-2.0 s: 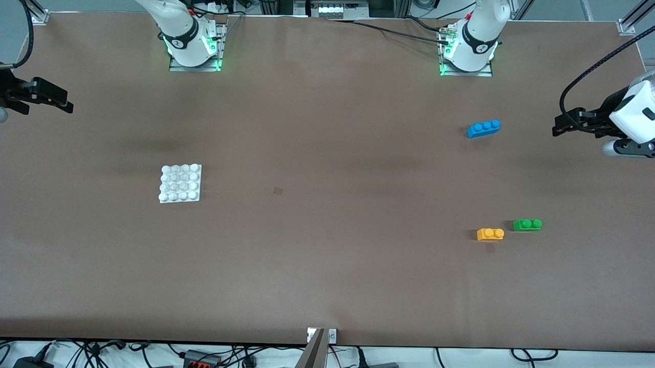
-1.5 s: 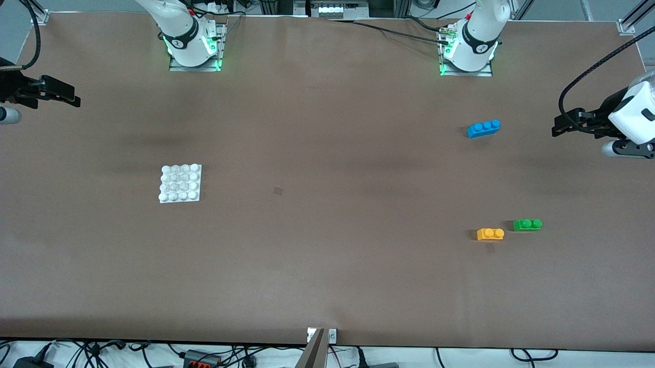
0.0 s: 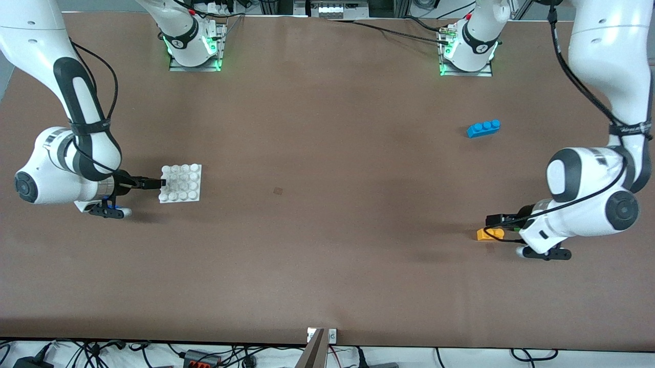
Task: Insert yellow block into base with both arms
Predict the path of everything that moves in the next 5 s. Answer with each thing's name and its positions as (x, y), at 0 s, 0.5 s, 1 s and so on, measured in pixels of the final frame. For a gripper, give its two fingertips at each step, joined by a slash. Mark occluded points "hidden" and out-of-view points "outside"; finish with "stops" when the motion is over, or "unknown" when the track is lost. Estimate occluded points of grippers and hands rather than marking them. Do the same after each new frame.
white studded base plate: (180, 183) (180, 183) (182, 183) (196, 184) (233, 182) (275, 177) (308, 173) (329, 170) stops
yellow block: (490, 234) (490, 234) (490, 234) (490, 234) (490, 235) (488, 235) (487, 234) (481, 230) (468, 221) (460, 216) hidden
robot's left gripper: (487, 222)/(515, 224) (485, 233)/(513, 235) (483, 234)/(511, 237) (481, 235)/(508, 237) (480, 234)/(507, 236) (477, 232)/(504, 235) (477, 231)/(498, 234) (474, 230)/(493, 233) (468, 221)/(487, 224) (440, 210)/(460, 215) (393, 196)/(413, 199)
robot's right gripper: (141, 179)/(163, 182) (153, 180)/(174, 179) (162, 181)/(177, 180) (173, 183)/(188, 180) (211, 181)/(224, 178) (263, 179)/(276, 177) (299, 169)/(312, 171) (313, 164)/(327, 165) (307, 171)/(327, 171) (210, 171)/(243, 168) (82, 137)/(118, 132)

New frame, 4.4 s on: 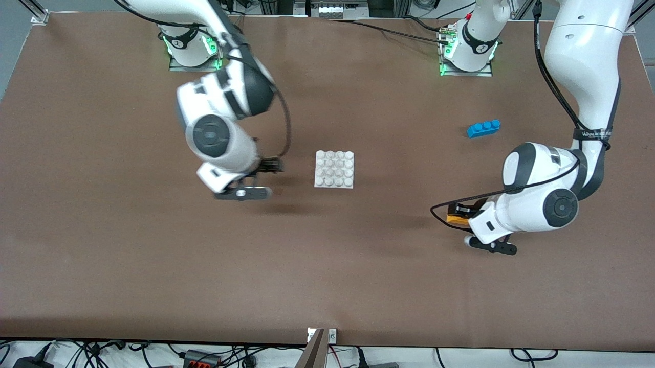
yellow block: (460, 216) hidden hidden hidden hidden hidden hidden hidden hidden (336, 162) (336, 162)
robot's left gripper: (450, 212)/(469, 217) (409, 201)/(429, 204) (361, 193)/(381, 197) (342, 183)/(362, 186) (339, 164)/(358, 168) (325, 147)/(344, 150) (329, 153)/(347, 156) (327, 160)/(345, 163) (327, 160)/(345, 164) (326, 158)/(345, 161) (332, 167)/(359, 167)
robot's right gripper: (243, 170)/(275, 170) (116, 143)/(151, 138) (16, 120)/(55, 116) (16, 102)/(59, 99) (15, 100)/(58, 97) (14, 107)/(57, 103) (16, 113)/(59, 109) stops

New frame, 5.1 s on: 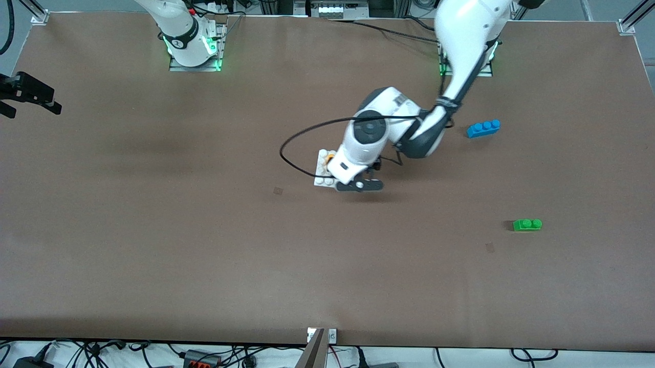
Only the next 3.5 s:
robot's left gripper: (337, 171)/(365, 170) (416, 202)/(445, 193) (500, 177)/(533, 168) (537, 134)/(574, 126) (525, 134)/(565, 139) (525, 136)/(564, 142) (527, 139)/(567, 143) (530, 140)/(569, 143)

